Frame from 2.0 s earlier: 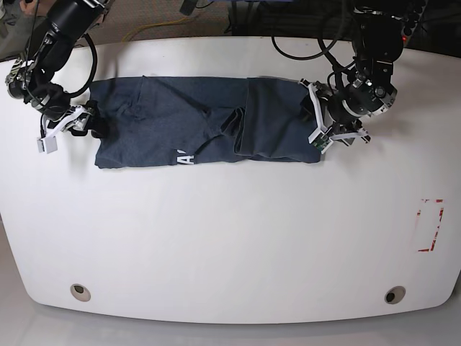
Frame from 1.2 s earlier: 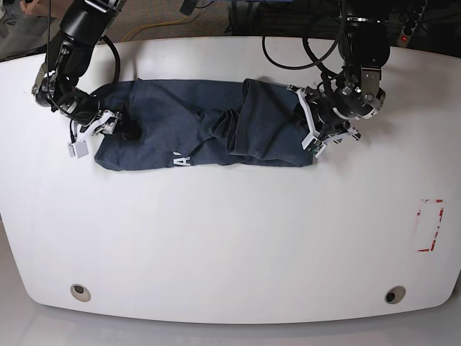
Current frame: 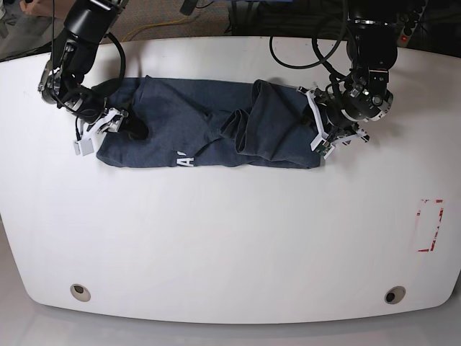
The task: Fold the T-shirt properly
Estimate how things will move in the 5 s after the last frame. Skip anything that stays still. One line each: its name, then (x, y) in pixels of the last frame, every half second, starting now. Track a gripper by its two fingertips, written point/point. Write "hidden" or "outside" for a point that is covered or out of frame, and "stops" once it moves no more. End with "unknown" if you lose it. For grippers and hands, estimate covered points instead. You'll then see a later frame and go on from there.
navy T-shirt with white lettering: (209, 123) (202, 128) (135, 140) (148, 142) (151, 143) (163, 141) (169, 140) (172, 139) (182, 137) (241, 130) (283, 130)
robot's left gripper: (319, 139)/(304, 129) (307, 139)/(293, 130) (234, 142)/(220, 133) (205, 135)/(193, 125) (200, 138)/(188, 128) (220, 152)/(206, 144) (290, 187)/(274, 181) (249, 168)/(235, 156) (249, 163)/(235, 152) (266, 183)/(250, 173) (287, 170)/(271, 159)
robot's right gripper: (141, 138)/(125, 135) (120, 141)/(119, 141) (72, 161)/(70, 162) (119, 159)/(117, 159) (157, 154)/(154, 155) (183, 148)/(152, 164) (153, 155)/(121, 166) (101, 203)/(90, 202) (118, 156)/(106, 159) (183, 128)/(169, 135) (180, 146)/(167, 156)

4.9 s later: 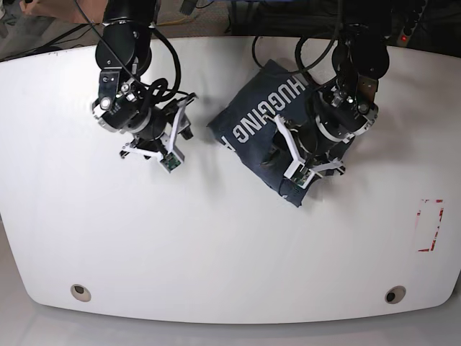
navy T-shirt with white lettering: (282, 130) (287, 130) (310, 127) (316, 126) (363, 129) (423, 131) (448, 133) stops
robot's left gripper: (284, 180)/(268, 169) (319, 169)/(303, 160) (330, 171)/(313, 164) (328, 160)/(312, 153) (347, 146)/(334, 142) (454, 146)/(442, 145) outside/(459, 161) (421, 190)/(405, 186) (358, 158)/(340, 154) (343, 111)/(326, 107) (348, 49)/(330, 44)
robot's right gripper: (190, 138)/(176, 148) (211, 143)/(199, 152) (270, 99)/(260, 111) (247, 114)/(236, 125) (220, 130)/(208, 139) (221, 135)/(207, 145) (217, 137)/(204, 148) (200, 160)/(187, 171) (195, 172)/(181, 180) (174, 127)/(159, 134) (151, 73)/(136, 78)

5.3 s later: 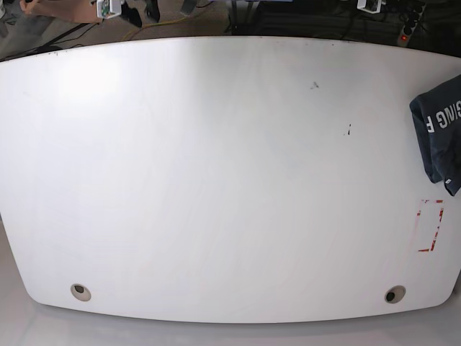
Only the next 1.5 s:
robot's left gripper: (356, 16)/(339, 11) outside outside (328, 6)/(315, 7)
robot's right gripper: (154, 23)/(139, 26) outside outside outside

